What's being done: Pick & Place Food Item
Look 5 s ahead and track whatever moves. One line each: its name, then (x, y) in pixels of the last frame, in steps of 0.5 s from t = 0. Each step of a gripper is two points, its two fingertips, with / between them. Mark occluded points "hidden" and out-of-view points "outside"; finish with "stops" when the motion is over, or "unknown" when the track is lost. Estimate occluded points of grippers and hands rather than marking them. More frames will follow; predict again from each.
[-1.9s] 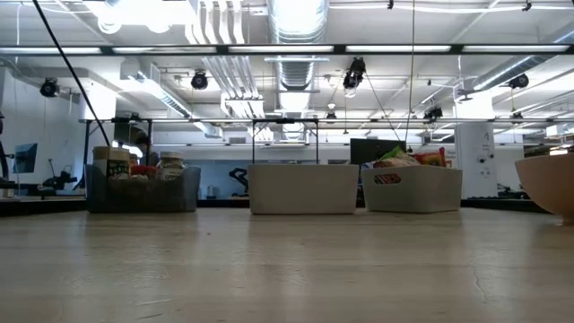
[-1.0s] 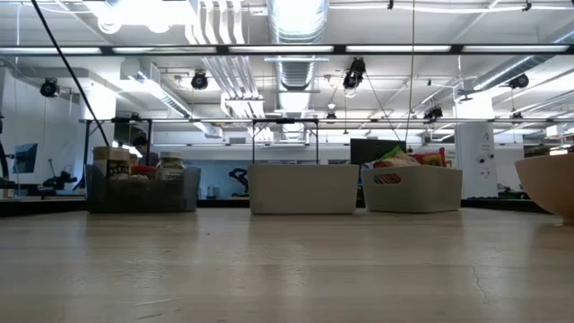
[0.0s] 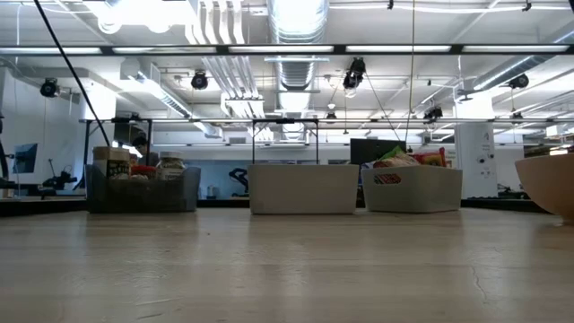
robot's left gripper: outside outside outside outside outside outside (240, 4)/outside outside outside outside outside

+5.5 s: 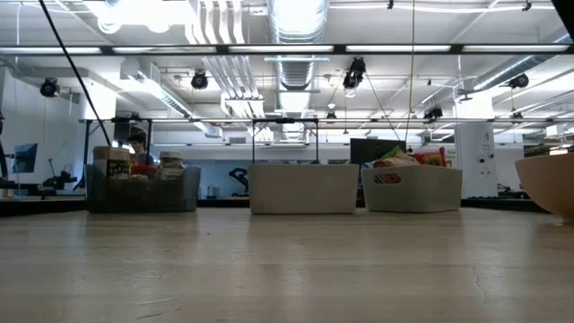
small spice jar: hidden (234, 3) (197, 54) (187, 103) (185, 146) hidden hidden hidden hidden hidden hidden
robot's left gripper: outside (226, 2)/outside (194, 55)/(203, 45) (185, 103)/(193, 99) (182, 143)/(189, 142) (179, 166)/(185, 165) (180, 183)/(185, 183) (181, 189)/(187, 189) (178, 189)/(189, 189) (173, 178)/(186, 177) (178, 119)/(198, 107)

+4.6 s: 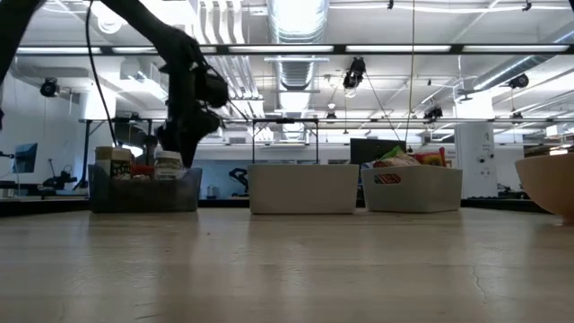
robot's left gripper: (174, 170)/(187, 169) (181, 103)/(199, 85) (178, 25)/outside (152, 41)/outside (159, 58)/(137, 7) (160, 87)/(135, 45) (157, 107)/(130, 69) (155, 118)/(127, 84) stops
robot's right gripper: outside outside outside outside outside/(452, 29) (469, 8)/(458, 41) (459, 35)/(450, 62) (448, 44)/(439, 72) (452, 74)/(437, 96) (451, 89)/(436, 108) (451, 89)/(435, 108)

